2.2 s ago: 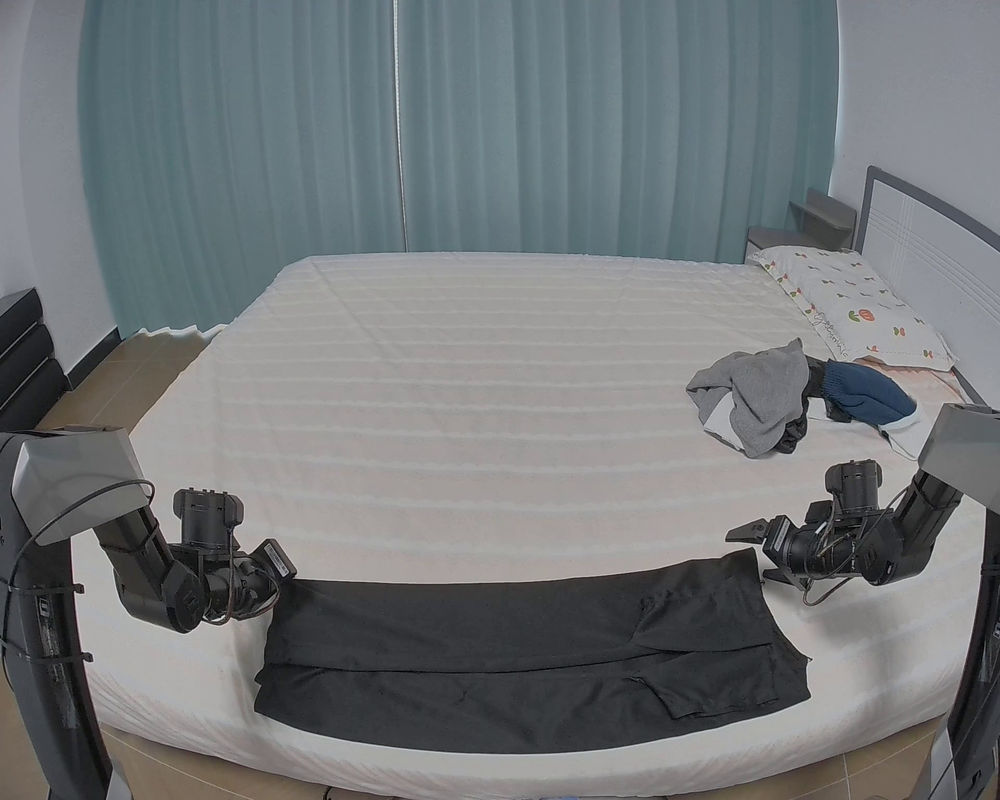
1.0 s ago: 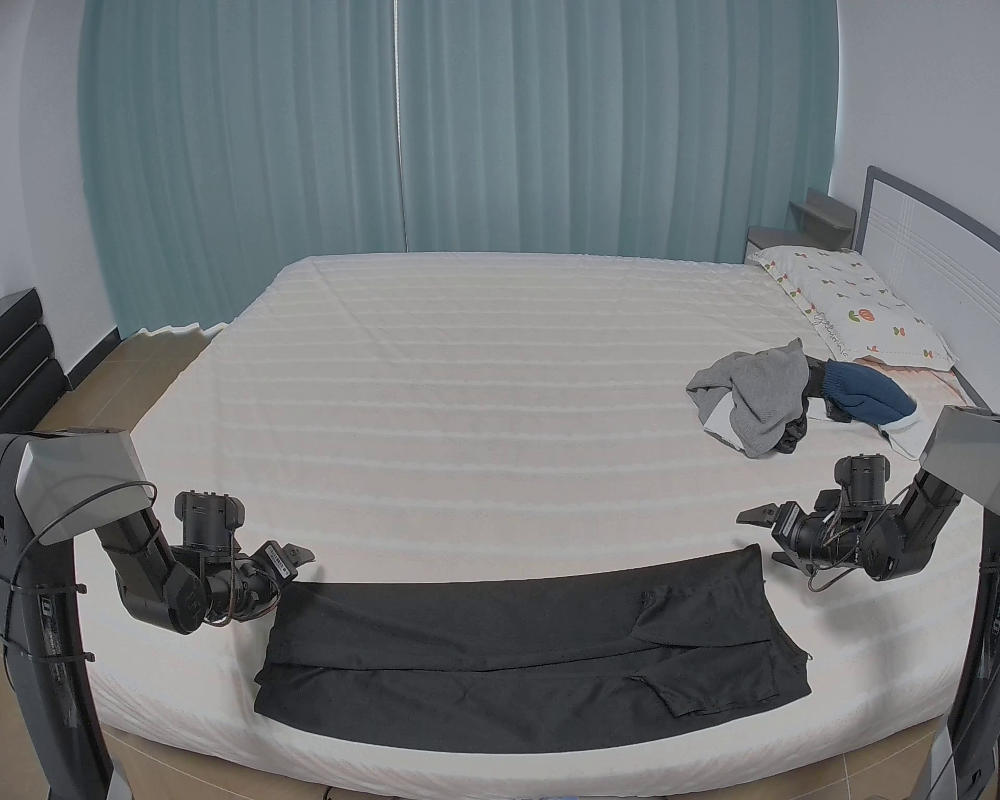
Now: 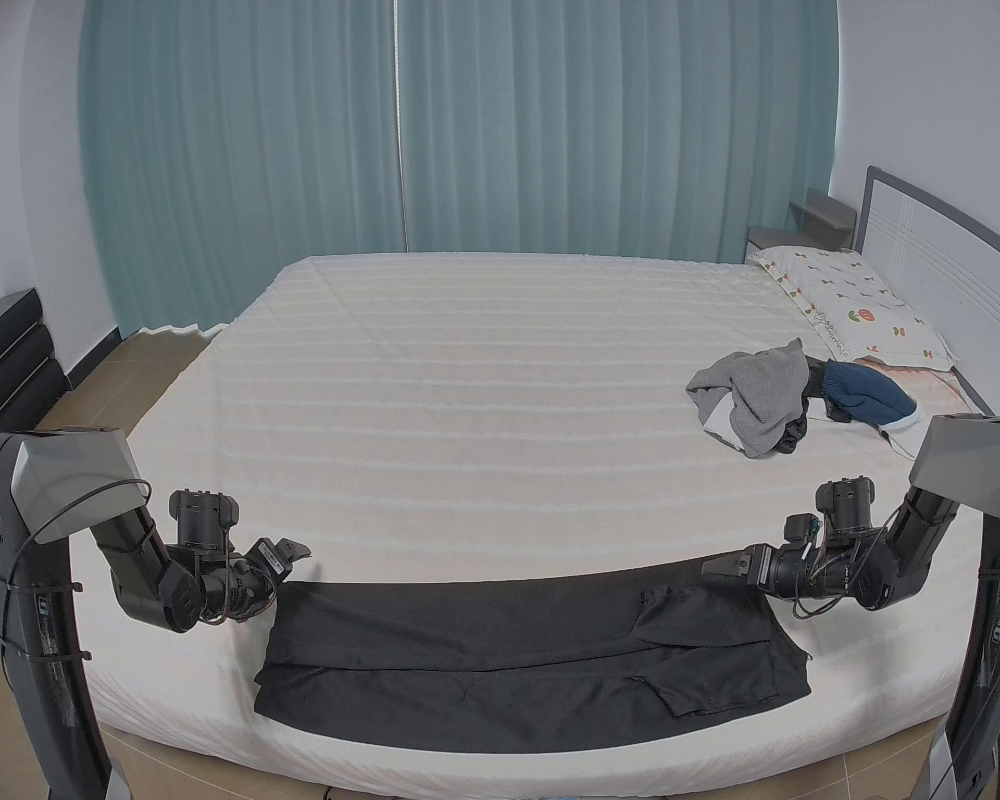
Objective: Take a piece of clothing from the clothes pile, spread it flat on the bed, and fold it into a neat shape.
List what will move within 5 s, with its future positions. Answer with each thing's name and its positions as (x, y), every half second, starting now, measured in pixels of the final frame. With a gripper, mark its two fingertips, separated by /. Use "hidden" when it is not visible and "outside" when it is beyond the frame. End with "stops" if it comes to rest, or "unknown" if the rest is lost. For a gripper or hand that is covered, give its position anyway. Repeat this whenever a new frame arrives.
robot's right gripper: (709, 565)/(742, 578) (726, 564)/(729, 565) (723, 555)/(725, 555) (705, 538)/(747, 552) (663, 523)/(710, 533) (622, 565)/(675, 561) (626, 575)/(669, 569) (647, 564)/(650, 564) (634, 555)/(638, 554) (633, 535)/(686, 536) (692, 545)/(735, 557)

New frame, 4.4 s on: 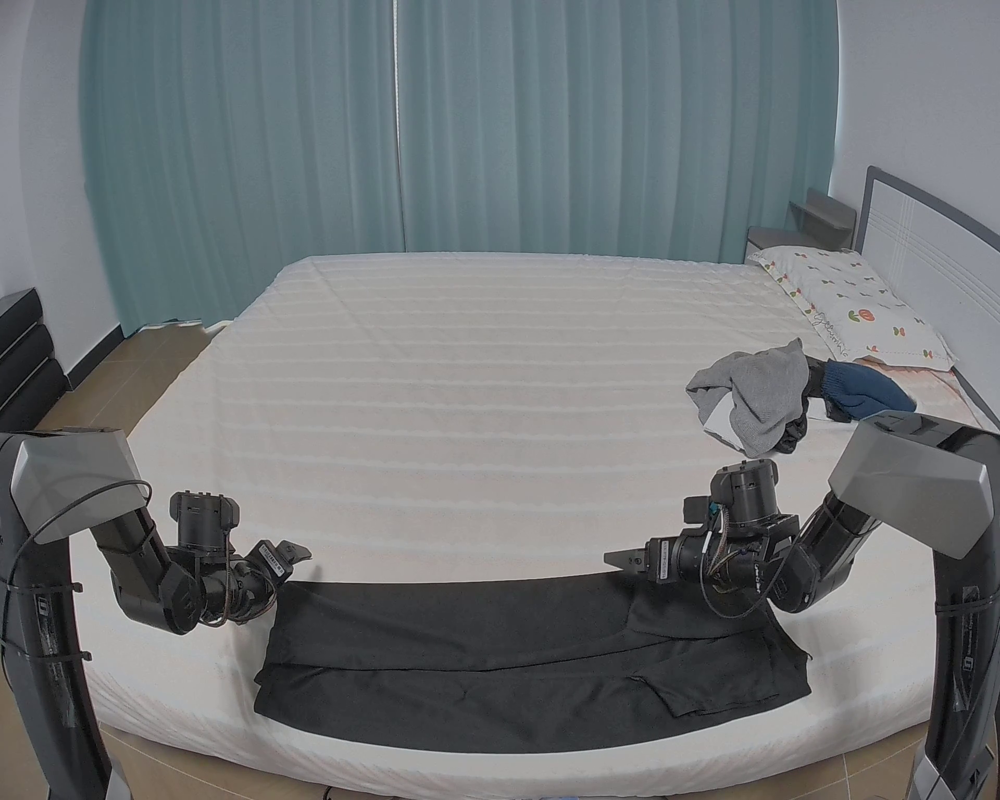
black trousers: (534, 655) (534, 655) (534, 655) (534, 649) (534, 643) (534, 632) (534, 614) stops
robot's left gripper: (265, 600)/(306, 557) (265, 601)/(306, 557) (265, 601)/(306, 557) (265, 600)/(306, 557) (254, 603)/(295, 558) (249, 637)/(291, 590) (260, 659)/(305, 614) (283, 657)/(291, 650) (278, 664)/(281, 662) (253, 677)/(303, 640) (242, 609)/(293, 572)
robot's right gripper: (615, 543)/(668, 541) (690, 543)/(735, 553) (710, 564)/(716, 566) (719, 557)/(721, 557) (710, 533)/(747, 563) (732, 525)/(758, 570) (733, 541)/(759, 588) (733, 544)/(759, 591) stops

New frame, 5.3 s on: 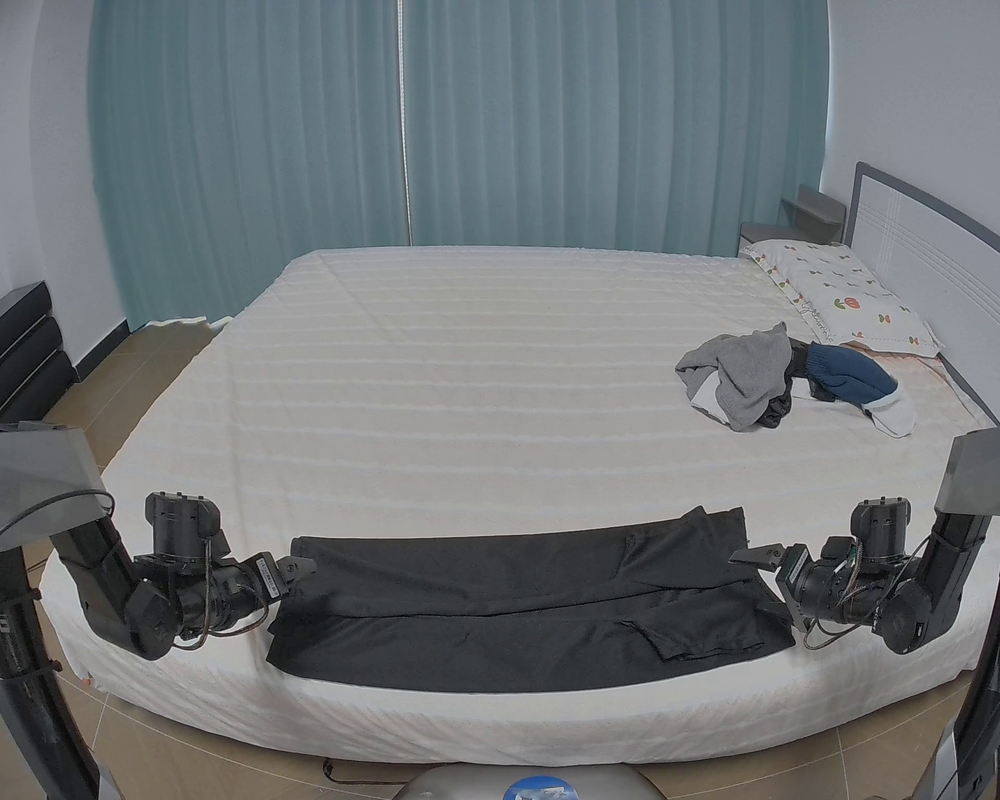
black trousers: (534, 606) (534, 606) (534, 606) (534, 606) (536, 606) (527, 605) (503, 606) (473, 607) (438, 610) (409, 616) (409, 616)
robot's left gripper: (259, 592)/(315, 567) (279, 595)/(336, 581) (291, 600)/(342, 589) (312, 592)/(316, 591) (312, 588)/(317, 586) (313, 578)/(318, 576) (333, 565)/(338, 564) (379, 562)/(384, 560) (444, 540)/(450, 538) (462, 559)/(495, 544) (425, 572)/(496, 534)

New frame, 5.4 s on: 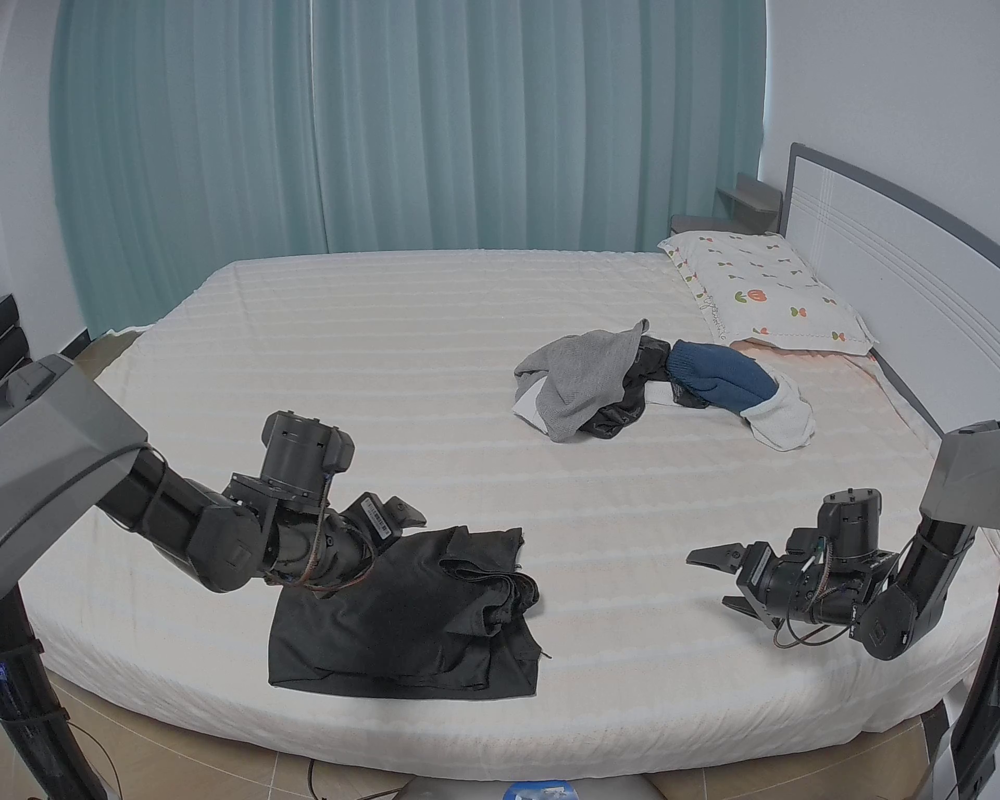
black trousers: (409, 616) (409, 616) (467, 617) (520, 621) (555, 628) stops
robot's left gripper: (358, 575)/(417, 524) (324, 581)/(362, 517) (304, 586)/(337, 522) (297, 586)/(329, 523) (298, 590)/(330, 526) (299, 592)/(332, 529) (300, 594)/(333, 531) (301, 595)/(334, 533) stops
robot's right gripper: (688, 550)/(724, 592) (602, 549)/(662, 577) (565, 573)/(634, 582) (573, 590)/(643, 591) (615, 613)/(671, 605) (682, 631)/(686, 631) (705, 647)/(709, 646) (664, 591)/(725, 598) (580, 547)/(638, 582) (568, 552)/(626, 585) (629, 509)/(680, 544)

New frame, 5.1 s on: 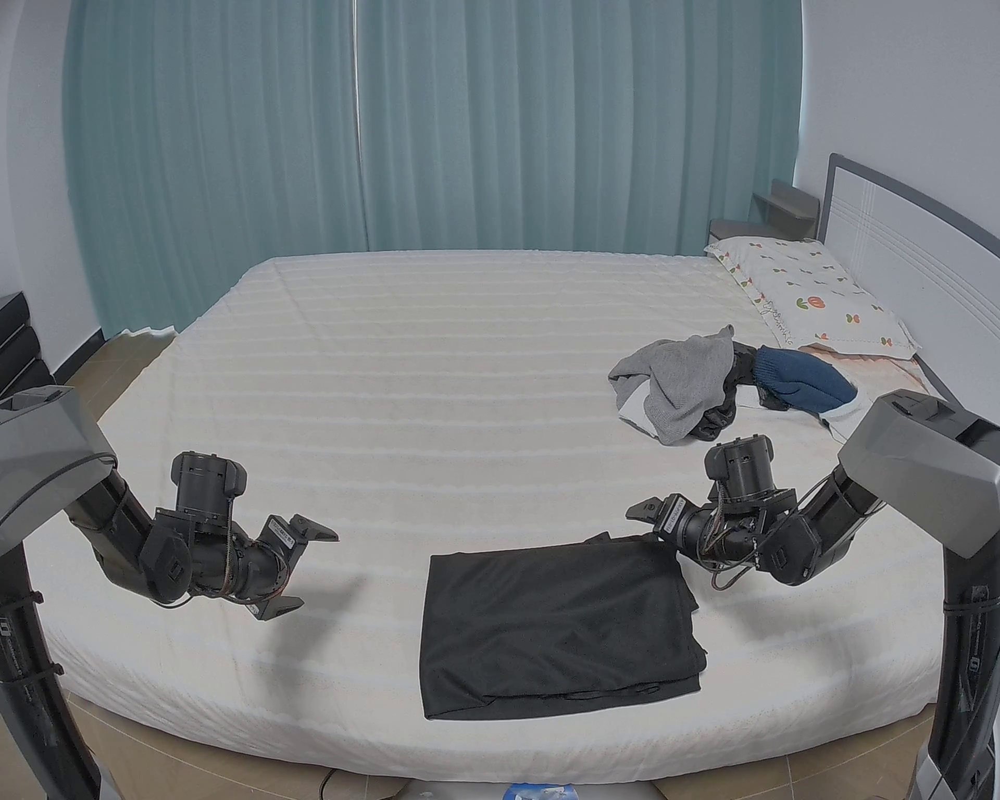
robot's left gripper: (302, 601)/(336, 539) (321, 591)/(359, 531) (398, 566)/(450, 520) (421, 572)/(472, 535) (428, 556)/(431, 554) (423, 557)/(426, 555) (408, 568)/(439, 547) (380, 578)/(431, 535) (356, 606)/(401, 555) (348, 604)/(390, 551) (347, 604)/(390, 550)
robot's right gripper: (636, 505)/(685, 541) (639, 508)/(685, 545) (639, 514)/(685, 550) (638, 515)/(683, 551) (640, 521)/(678, 550) (663, 521)/(665, 522) (659, 525)/(667, 531) (653, 543)/(697, 573) (663, 598)/(707, 620) (688, 638)/(690, 639) (705, 644)/(708, 645)

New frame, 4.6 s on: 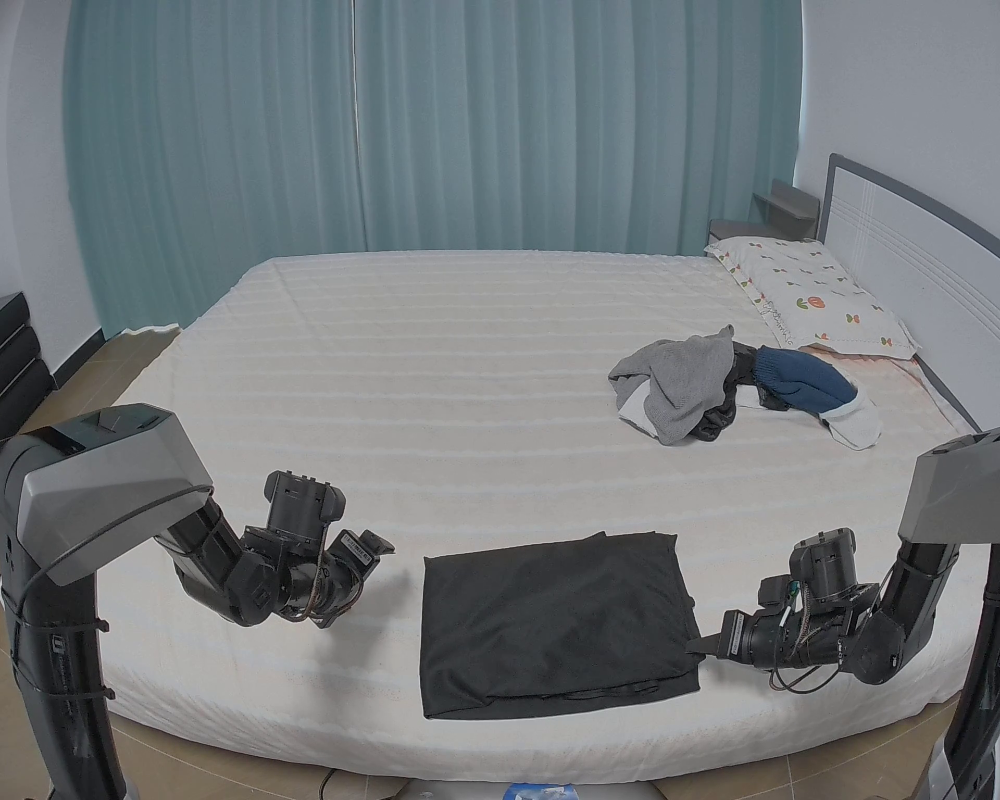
robot's left gripper: (347, 604)/(390, 551) (347, 604)/(390, 550) (347, 604)/(390, 550) (365, 586)/(412, 536) (410, 573)/(463, 531) (437, 562)/(441, 560) (430, 559)/(434, 557) (409, 575)/(457, 540) (392, 576)/(447, 533) (406, 599)/(466, 564) (421, 626)/(485, 601)
robot's right gripper: (690, 639)/(693, 640) (708, 646)/(711, 647) (689, 635)/(731, 645) (665, 544)/(706, 571) (652, 526)/(689, 557) (671, 537)/(673, 539) (677, 529)/(679, 531) (661, 513)/(692, 541) (691, 515)/(725, 552) (717, 525)/(744, 565) (715, 542)/(741, 583)

